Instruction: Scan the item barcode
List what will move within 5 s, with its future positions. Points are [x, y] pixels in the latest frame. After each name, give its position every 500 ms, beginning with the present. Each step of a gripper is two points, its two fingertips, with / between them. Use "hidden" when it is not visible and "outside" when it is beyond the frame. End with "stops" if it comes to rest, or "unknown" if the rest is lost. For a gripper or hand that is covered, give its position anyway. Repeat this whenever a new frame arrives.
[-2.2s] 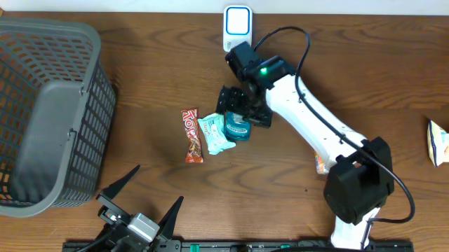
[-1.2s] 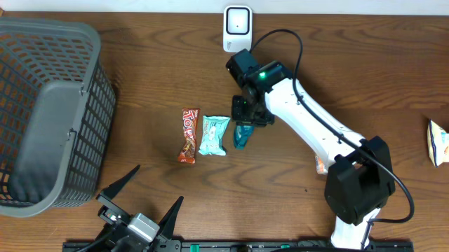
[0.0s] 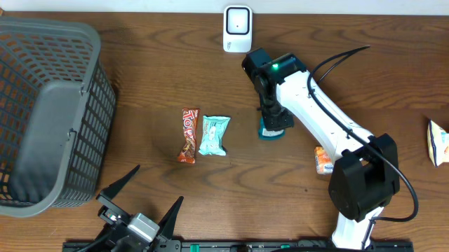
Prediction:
teal mouthwash bottle: [272, 124] [263, 112] [262, 110] [264, 110] [266, 111] [266, 111] [266, 111] [265, 110] [261, 108] [255, 107] [249, 107]
robot's right gripper: [275, 117]/[277, 126] [268, 106]/[269, 117] [266, 96]/[268, 125] [272, 92]/[274, 122] [278, 84]/[281, 115] [280, 82]/[285, 113] [285, 54]/[322, 57] [266, 113]/[278, 85] [261, 116]/[267, 96] [258, 104]/[258, 102] [258, 105]/[259, 101]

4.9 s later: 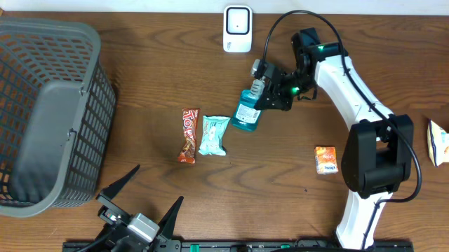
teal mouthwash bottle: [248, 107] [253, 105] [253, 93] [244, 89] stops
robot's right gripper: [256, 104]/[257, 101] [261, 101]/[263, 98] [255, 93]/[258, 88] [247, 87]/[250, 83] [244, 92]/[253, 81] [233, 87]/[257, 68] [231, 80]/[257, 63] [238, 77]/[270, 60] [248, 95]/[282, 79] [232, 79]/[262, 62] [233, 78]/[251, 66]

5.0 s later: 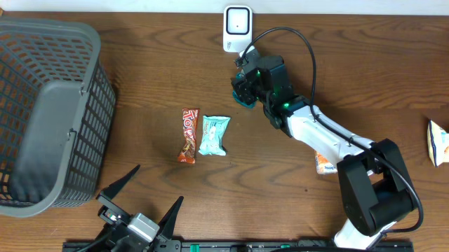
teal mouthwash bottle: [244, 89] [250, 92] [234, 146] [237, 133] [241, 120] [258, 71] [257, 38] [247, 11] [298, 32] [383, 62] [426, 90]
robot's left gripper: [142, 166]/[181, 196] [142, 166]/[181, 196] [142, 166]/[181, 196] [142, 166]/[181, 196] [142, 166]/[181, 196] [142, 166]/[181, 196] [141, 166]/[181, 196] [141, 166]/[181, 196] [141, 166]/[181, 196] [141, 166]/[181, 196] [131, 162]/[174, 188]
robot's right gripper: [233, 78]/[251, 66] [242, 80]/[248, 76] [236, 125]/[239, 122] [240, 146]/[239, 142] [238, 103]/[242, 98] [252, 54]/[259, 49] [237, 5]/[244, 1] [226, 5]/[230, 1] [276, 28]/[280, 23] [369, 53]/[376, 50] [411, 88]/[439, 86]

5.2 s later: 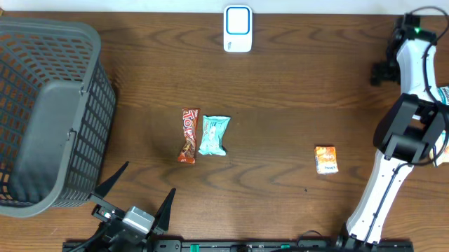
small orange packet: [326, 160] [326, 160] [326, 160] [326, 160] [326, 160] [326, 160] [325, 159] [313, 155] [261, 163] stops
robot's right gripper: [384, 81]/[420, 82] [253, 77]/[282, 86] [218, 137]/[251, 134] [297, 129]/[340, 136] [321, 133]/[355, 147] [317, 157]/[333, 169] [325, 163]/[333, 179] [317, 159]/[317, 159] [276, 164]/[276, 164] [280, 156]/[288, 164] [270, 155]/[280, 163]

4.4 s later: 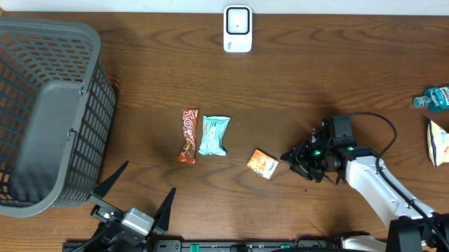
small orange packet: [262, 164] [262, 164] [260, 163] [258, 163] [257, 168] [258, 173] [256, 167] [243, 126] [234, 64] [227, 11] [230, 12]
robot's right gripper: [282, 158]/[289, 166] [270, 156]/[280, 164] [265, 158]/[277, 166] [266, 159]/[270, 161] [267, 166]/[267, 166] [264, 179]/[264, 179] [262, 175]/[262, 175] [247, 118]/[247, 118] [252, 59]/[252, 59] [236, 5]/[236, 5] [238, 7]/[238, 7]

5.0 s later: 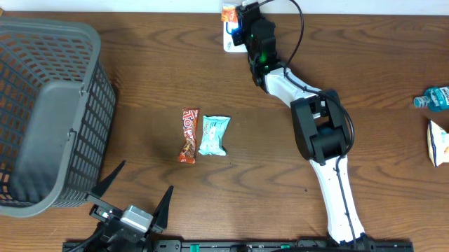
small orange packet: [230, 12] [316, 42] [391, 76] [414, 118] stops
light teal wipes pack: [214, 135] [214, 135] [214, 135] [214, 135] [214, 135] [215, 135] [223, 134] [245, 143] [255, 137] [253, 126] [251, 122]
robot's right gripper: [238, 7]/[238, 7] [271, 10]/[271, 10] [416, 75]/[416, 75] [408, 83]/[445, 92] [281, 55]/[305, 63] [207, 137]/[226, 135] [221, 138]/[221, 138] [250, 150]/[250, 150] [258, 144]/[258, 144] [255, 122]/[255, 122] [252, 118]/[252, 118]

